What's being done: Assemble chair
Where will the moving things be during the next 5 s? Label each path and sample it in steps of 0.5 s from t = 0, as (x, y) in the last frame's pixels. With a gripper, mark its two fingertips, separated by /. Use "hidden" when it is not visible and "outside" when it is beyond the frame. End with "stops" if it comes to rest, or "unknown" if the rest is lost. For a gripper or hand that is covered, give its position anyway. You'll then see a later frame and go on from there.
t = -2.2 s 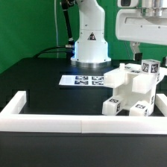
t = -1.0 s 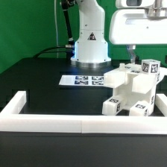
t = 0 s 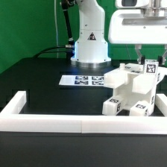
gripper: (145, 63)/(157, 64) (145, 63)/(157, 64) (146, 63)/(157, 64) (141, 62)/(164, 65) (144, 49)/outside (142, 48)/(165, 49) (136, 47)/(159, 48) (122, 48)/(144, 49) (113, 55)/(133, 56) (105, 63)/(125, 65) (105, 64)/(125, 66)

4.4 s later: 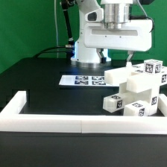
white tagged cube nut: (153, 67) (153, 67) (153, 67) (153, 67) (150, 68) (148, 68) stops
gripper: (105, 64)/(125, 66) (105, 64)/(125, 66) (108, 65)/(130, 65) (116, 68)/(138, 69) (122, 67)/(145, 67) (124, 67)/(148, 68) (125, 68)/(148, 68) (125, 68)/(148, 69) (121, 75)/(143, 77) (122, 76)/(144, 78) (123, 76)/(145, 78)

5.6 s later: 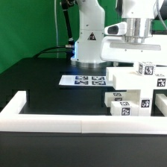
white tagged cube nut: hidden hidden hidden hidden hidden hidden hidden hidden hidden (134, 68) (132, 65)
gripper: (122, 77)/(144, 79) (122, 82)/(144, 85) (122, 82)/(144, 85) (127, 82)/(149, 85) (128, 82)/(150, 85) (129, 84)/(151, 87) (128, 87)/(149, 90) (134, 87)/(143, 89) (133, 87)/(142, 88) (130, 73)/(140, 74) (127, 60)/(137, 60)

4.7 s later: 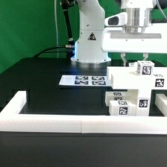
white tagged cube nut: (134, 68) (130, 63) (129, 63) (131, 60) (136, 58) (137, 54) (137, 52) (135, 56) (136, 56) (136, 58) (135, 59)
gripper: (129, 66)/(139, 66) (126, 62)/(136, 63) (123, 63)/(133, 63) (126, 58)/(137, 58) (131, 58)/(141, 58) (130, 50)/(141, 50) (129, 52)/(140, 52) (127, 55)/(138, 55) (127, 55)/(138, 55) (128, 58)/(139, 58) (126, 58)/(139, 58)

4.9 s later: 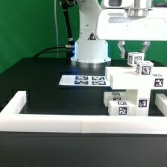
gripper: (127, 58)/(138, 58) (121, 58)/(144, 58) (120, 58)/(145, 58) (120, 55)/(144, 56) (120, 56)/(144, 56) (119, 58)/(143, 59) (121, 59)/(141, 59) (126, 58)/(137, 58) (126, 58)/(137, 58) (127, 58)/(139, 58) (129, 58)/(140, 58)

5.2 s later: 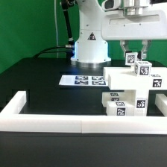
white tagged cube nut: (143, 69) (142, 69) (142, 69) (142, 69) (142, 69) (142, 69) (142, 69) (140, 69) stops
gripper: (130, 58)/(140, 58) (129, 58)/(142, 59) (125, 59)/(151, 59) (125, 59)/(150, 58) (124, 59)/(146, 59) (130, 59)/(139, 59) (129, 59)/(139, 59) (129, 59)/(141, 59) (129, 59)/(140, 59) (130, 59)/(139, 59) (126, 59)/(145, 59)

